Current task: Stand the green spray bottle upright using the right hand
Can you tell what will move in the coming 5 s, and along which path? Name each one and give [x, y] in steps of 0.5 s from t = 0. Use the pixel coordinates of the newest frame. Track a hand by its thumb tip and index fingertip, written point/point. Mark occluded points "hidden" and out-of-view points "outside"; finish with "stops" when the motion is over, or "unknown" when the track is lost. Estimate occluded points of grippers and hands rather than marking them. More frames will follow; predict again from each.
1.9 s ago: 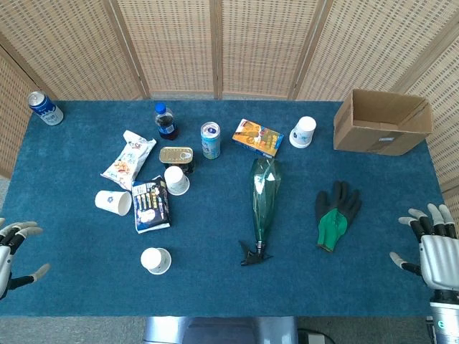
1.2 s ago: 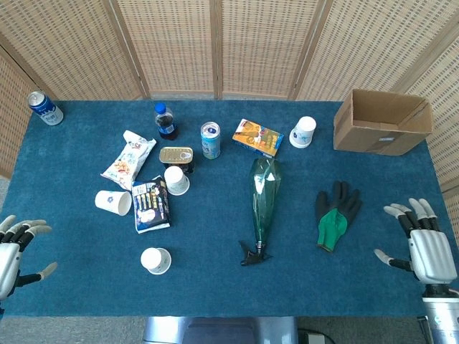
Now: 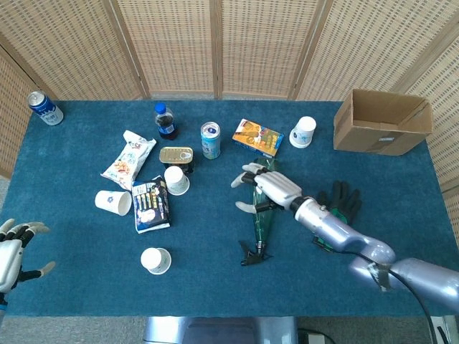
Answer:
green spray bottle: [263, 206] [263, 206] [263, 205] [270, 205] [280, 208] [282, 210] [281, 209] [280, 207] [280, 208] [282, 210] [287, 214]
left hand: [54, 263]/[49, 229] [52, 264]/[47, 231] [52, 264]/[47, 231] [59, 261]/[55, 227] [65, 258]/[62, 224] [68, 259]/[65, 224] [68, 256]/[65, 221] [66, 254]/[64, 219] [64, 254]/[61, 219] stops
right hand: [237, 204]/[232, 186] [227, 196]/[227, 181] [241, 196]/[245, 181] [262, 192]/[270, 176] [287, 194]/[297, 179] [278, 195]/[283, 170] [278, 217]/[268, 187] [277, 235]/[258, 205] [272, 236]/[252, 208] [270, 238]/[252, 212] [268, 240]/[251, 215]

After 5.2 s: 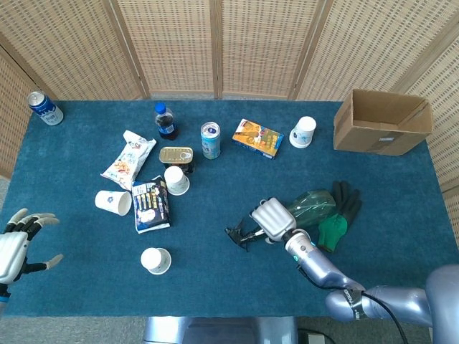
green spray bottle: [289, 216] [286, 214] [276, 204] [276, 195] [272, 186] [272, 182] [276, 179] [279, 182] [279, 182] [280, 179] [285, 179]
right hand: [267, 240]/[251, 216] [259, 230]/[251, 206] [253, 208]/[257, 186] [258, 190]/[266, 169] [259, 184]/[267, 164] [260, 182]/[269, 162] [265, 181]/[273, 161] [270, 184]/[278, 164] [271, 186]/[280, 163] [274, 185]/[282, 160] [277, 185]/[285, 160]

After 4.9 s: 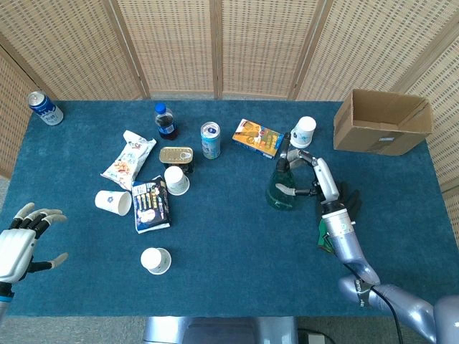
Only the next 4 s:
green spray bottle: [282, 178] [298, 181] [294, 179] stops
left hand: [67, 254]/[67, 218] [69, 254]/[68, 217] [69, 254]/[69, 217] [69, 254]/[69, 217] [70, 254]/[70, 217] [72, 254]/[72, 217] [68, 253]/[66, 217] [61, 259]/[58, 222] [53, 269]/[47, 233]
right hand: [276, 185]/[285, 159] [281, 185]/[285, 161] [282, 185]/[285, 161] [282, 188]/[285, 156] [286, 188]/[289, 156] [295, 191]/[298, 158] [318, 193]/[323, 161] [351, 206]/[354, 179] [383, 225]/[387, 199]

